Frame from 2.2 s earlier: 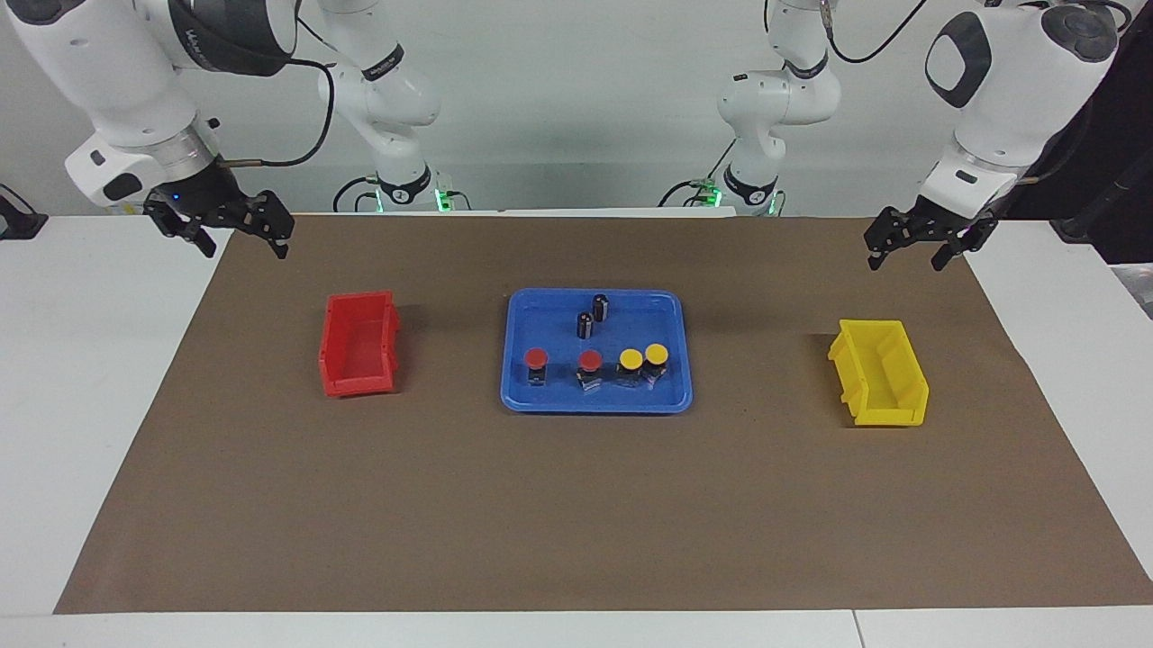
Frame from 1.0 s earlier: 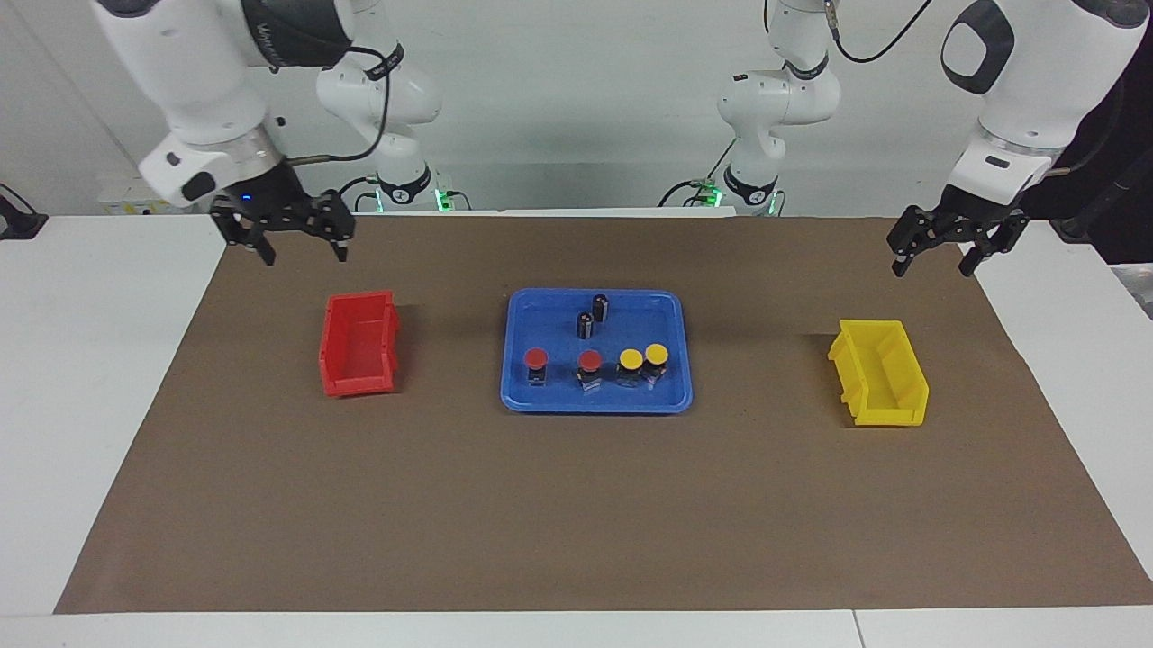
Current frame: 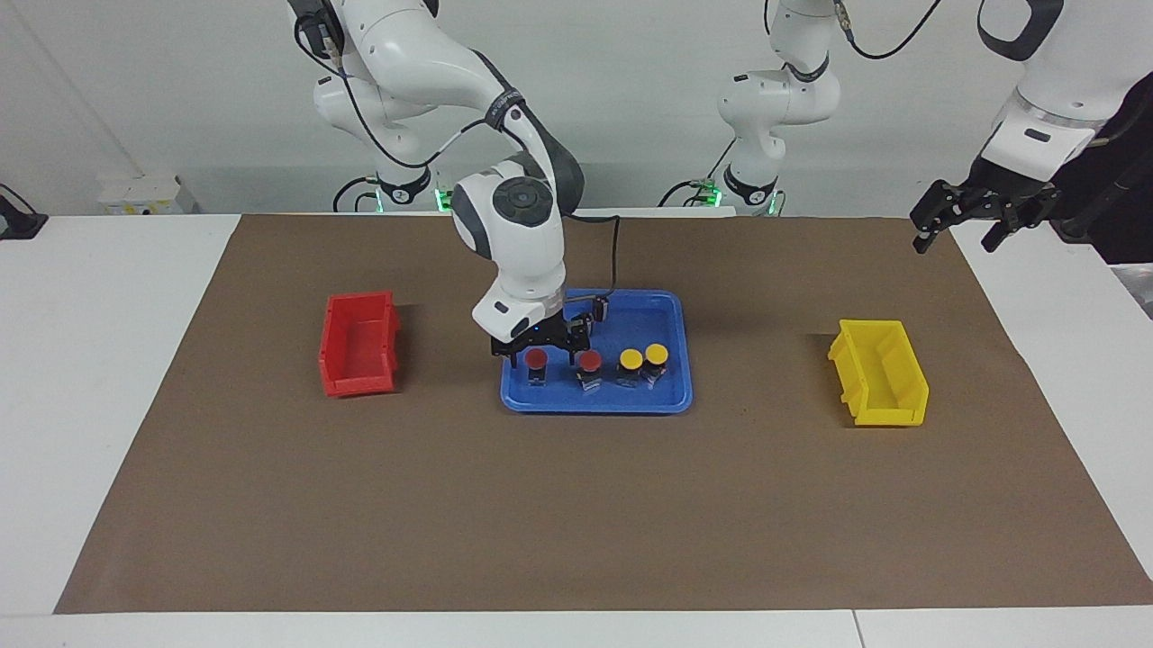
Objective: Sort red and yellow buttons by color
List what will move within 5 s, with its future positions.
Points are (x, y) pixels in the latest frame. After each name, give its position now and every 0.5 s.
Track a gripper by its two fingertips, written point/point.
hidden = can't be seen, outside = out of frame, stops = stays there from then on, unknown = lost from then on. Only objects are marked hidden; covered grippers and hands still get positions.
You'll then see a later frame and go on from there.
red push button: (537, 367) (537, 367) (537, 367) (460, 346) (369, 328) stops
yellow push button: (656, 364) (656, 364) (656, 364) (656, 364) (656, 364) (656, 364) (656, 364) (656, 364) (657, 364) (661, 363) (706, 339)
robot's left gripper: (926, 250)/(990, 248) (909, 233)/(969, 232) (882, 261)/(942, 261) (733, 323)/(784, 319) (673, 347)/(712, 345) (646, 346)/(688, 351) (649, 348)/(691, 358) (647, 347)/(688, 358) (644, 355)/(684, 366) (651, 360)/(672, 365) (675, 329)/(697, 333)
robot's right gripper: (516, 366)/(569, 363) (515, 367)/(557, 365) (523, 369)/(546, 368) (469, 352)/(493, 351) (339, 328)/(363, 325) (340, 330)/(363, 328) (351, 333)/(373, 330) (346, 333)/(377, 329) (333, 322)/(367, 318) (355, 309)/(395, 304) (413, 308)/(457, 305)

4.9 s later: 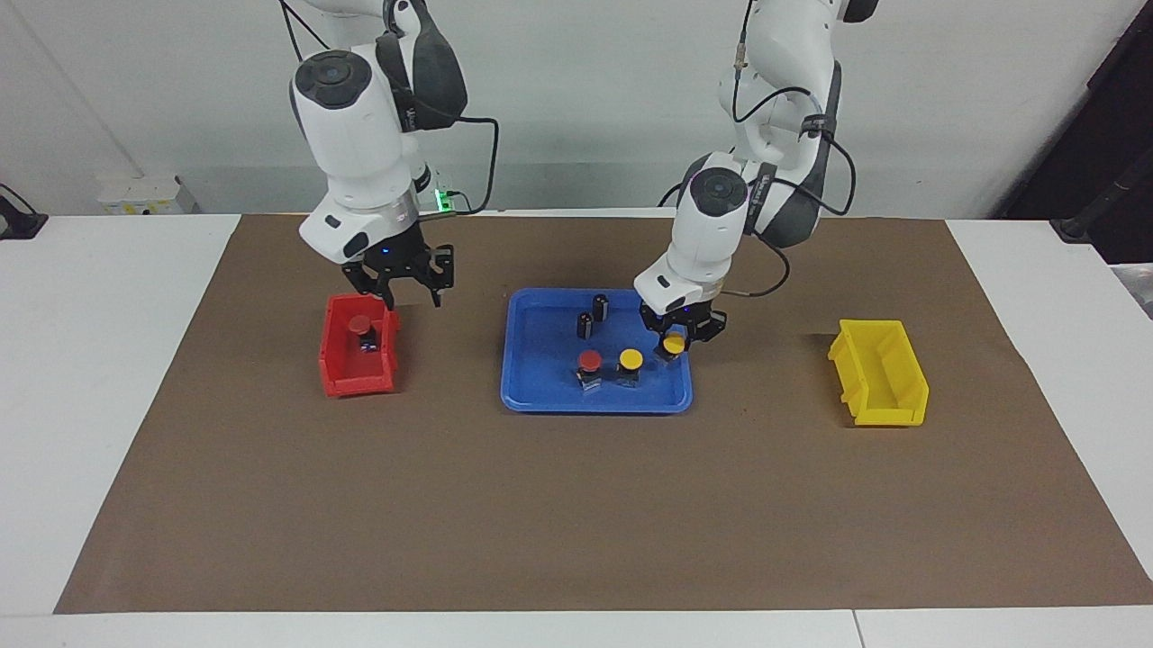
red push button: (589, 371) (589, 371) (589, 371) (589, 371) (563, 366) (468, 354) (359, 352) stops
yellow push button: (670, 349) (851, 299) (908, 329) (894, 353) (878, 356) stops
robot's left gripper: (662, 344)/(684, 348) (848, 278)/(873, 277) (930, 323)/(951, 316) (888, 349)/(907, 342) (870, 353)/(888, 347) (871, 353)/(889, 346) (870, 352)/(892, 346) (871, 352)/(901, 344) (854, 337)/(908, 329) (677, 344)/(729, 341) (625, 360)/(673, 360)
robot's right gripper: (392, 307)/(435, 304) (526, 326)/(566, 324) (568, 358)/(605, 357) (569, 367)/(606, 366) (576, 368)/(598, 367) (428, 347)/(454, 345) (342, 349)/(367, 346) (341, 351)/(364, 348) (345, 358)/(368, 355) (334, 353)/(364, 349) (289, 316)/(338, 311)

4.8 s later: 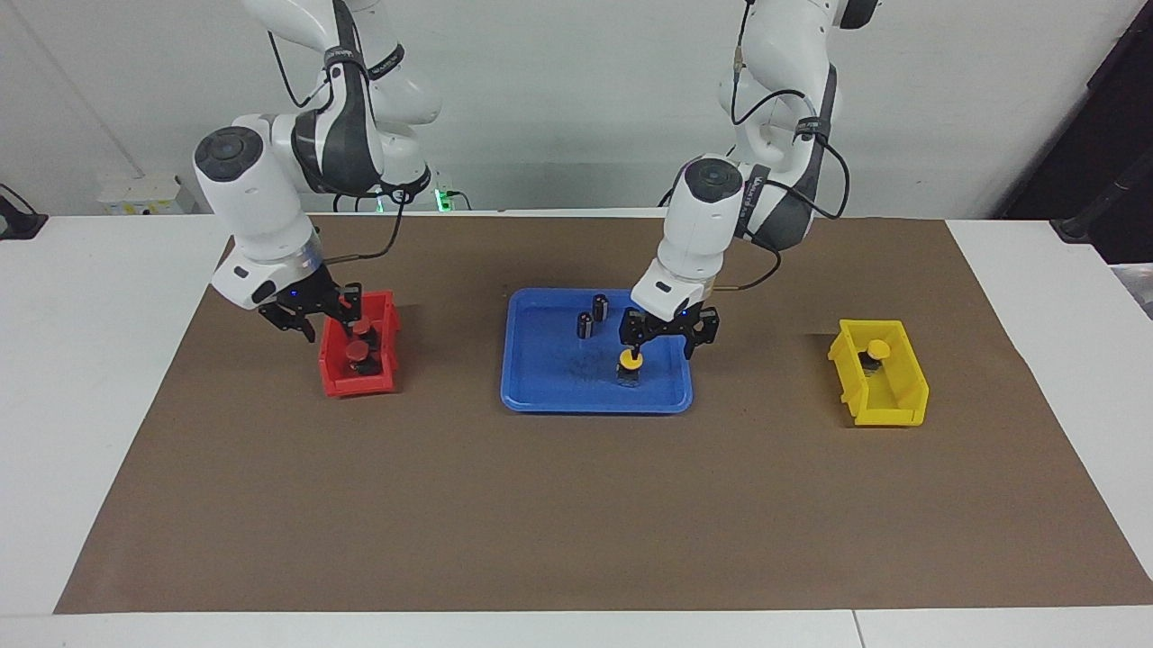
yellow push button: (629, 367) (629, 367) (636, 365) (774, 376) (893, 388) (915, 397) (901, 391) (892, 391) stops
robot's left gripper: (635, 358)/(684, 357) (614, 366)/(659, 366) (628, 367)/(649, 366) (761, 375)/(784, 370) (911, 383)/(933, 377) (918, 398)/(938, 392) (904, 392)/(924, 386) (891, 393)/(911, 388) (885, 394)/(906, 389) (884, 395)/(916, 387) (875, 376)/(928, 372)
robot's right gripper: (312, 338)/(347, 334) (232, 264)/(299, 260) (197, 257)/(263, 258) (205, 254)/(271, 257) stops

